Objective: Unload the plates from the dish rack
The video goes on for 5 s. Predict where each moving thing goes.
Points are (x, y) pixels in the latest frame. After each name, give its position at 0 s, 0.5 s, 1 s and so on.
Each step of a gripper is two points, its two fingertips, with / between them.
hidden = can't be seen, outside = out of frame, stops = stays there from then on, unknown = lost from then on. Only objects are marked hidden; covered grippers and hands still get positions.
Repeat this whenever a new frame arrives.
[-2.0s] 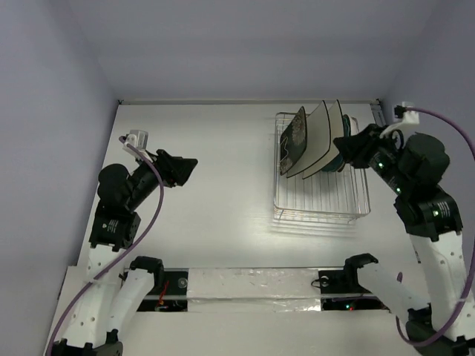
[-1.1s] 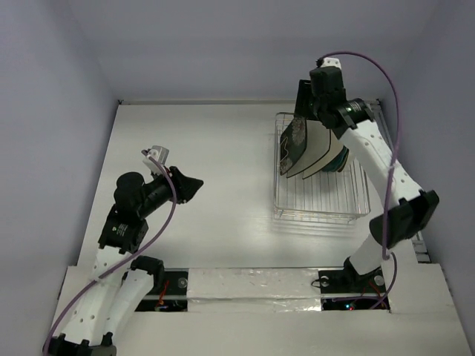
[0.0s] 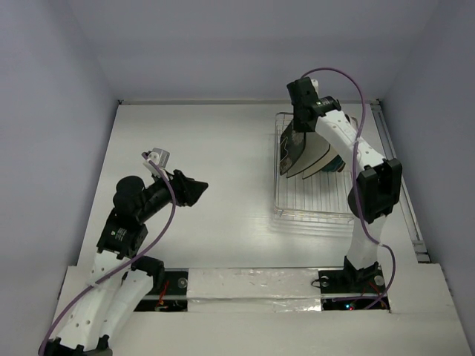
black floral square plate: (293, 141) (300, 132) (296, 115) (218, 136) (201, 156) (203, 166) (202, 169) (186, 171) (179, 173) stops
left gripper: (208, 183)/(207, 187) (208, 183)/(207, 187) (206, 182)/(205, 185) (196, 177)/(195, 181) (193, 177)/(192, 181) (193, 177)/(192, 181) (192, 178)/(191, 182) (191, 179)/(190, 182) (187, 178)/(186, 182) stops
right gripper: (297, 131)/(309, 132) (304, 118)/(308, 119) (308, 114)/(312, 117) (232, 128)/(235, 131) (214, 148)/(217, 151) (214, 158)/(218, 162) (214, 161)/(226, 165) (193, 163)/(211, 168) (237, 130)/(248, 139) (320, 112)/(322, 124) (321, 130)/(331, 134)

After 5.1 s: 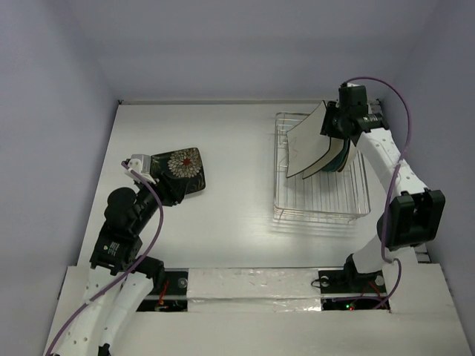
white square plate with black rim: (309, 141) (310, 137) (321, 128) (287, 118) (215, 138) (187, 159) (183, 165) (185, 170) stops
left gripper: (188, 178)/(188, 182) (188, 178)/(188, 182) (188, 178)/(188, 182) (188, 178)/(188, 181) (187, 176)/(187, 180) (186, 175)/(186, 179) (186, 175)/(186, 179) (185, 175)/(185, 179) (185, 175)/(185, 179) (178, 175)/(179, 179) (183, 176)/(183, 179)
right gripper: (321, 134)/(333, 137) (323, 132)/(329, 134) (333, 123)/(338, 125) (304, 115)/(307, 120) (233, 135)/(237, 138) (203, 156)/(211, 161) (195, 160)/(210, 169) (195, 165)/(212, 173) (203, 165)/(218, 168) (304, 119)/(303, 131) (336, 133)/(348, 140)

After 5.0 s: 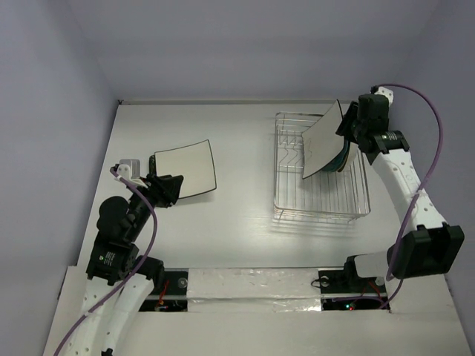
white square plate with black rim: (323, 141) (326, 135) (330, 129) (334, 122) (243, 116) (189, 165) (185, 159) (185, 166) stops
right gripper: (336, 133)/(348, 140) (340, 131)/(349, 137) (344, 127)/(349, 133) (348, 123)/(350, 129) (265, 118)/(269, 122) (206, 164)/(210, 166) (201, 162)/(206, 165) (192, 166)/(207, 173) (197, 159)/(211, 163) (265, 156)/(275, 159) (335, 147)/(345, 154)

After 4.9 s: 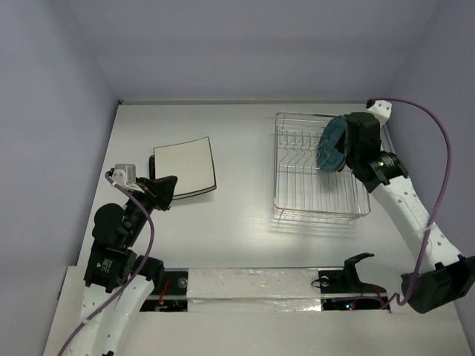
teal scalloped plate: (333, 144) (333, 144) (333, 144) (333, 144) (333, 144) (333, 144) (334, 143) (338, 141) (333, 135) (297, 152) (233, 203)
right gripper: (335, 147)/(345, 154) (334, 149)/(344, 155) (332, 145)/(342, 151) (332, 145)/(343, 150) (332, 145)/(342, 150) (333, 145)/(340, 149) (332, 143)/(337, 146) (339, 141)/(343, 144) (345, 137)/(349, 140) (316, 140)/(321, 144) (248, 182)/(252, 185)

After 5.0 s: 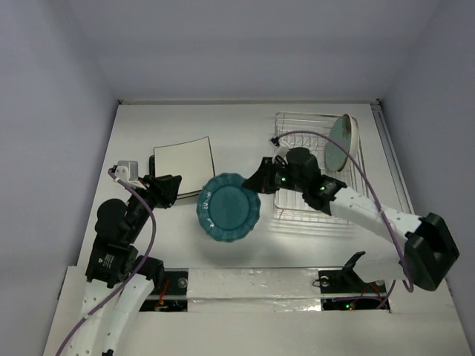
teal scalloped plate: (229, 207) (217, 226) stops
right gripper: (243, 185)/(247, 188) (229, 205)/(235, 208) (231, 205)/(243, 206) (235, 201)/(252, 202) (283, 174)/(296, 180) (323, 153)/(332, 162) (328, 155)/(337, 163) (333, 156)/(343, 164) (333, 159)/(342, 166) stops

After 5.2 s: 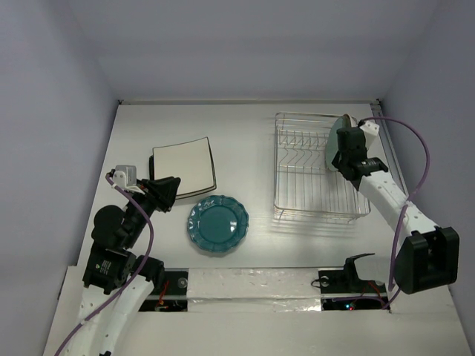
mint green plate with flower: (338, 143) (339, 143) (341, 139) (344, 137) (342, 118) (286, 146) (225, 198) (216, 216) (217, 221) stops
right gripper: (332, 162)/(341, 170) (330, 163)/(338, 169) (330, 159)/(335, 164) (334, 159)/(338, 162) (341, 151)/(345, 154) (301, 167)/(304, 172) (246, 212)/(251, 213) (237, 227)/(242, 227) (237, 232)/(243, 232) (237, 234)/(246, 234) (237, 234)/(248, 234)

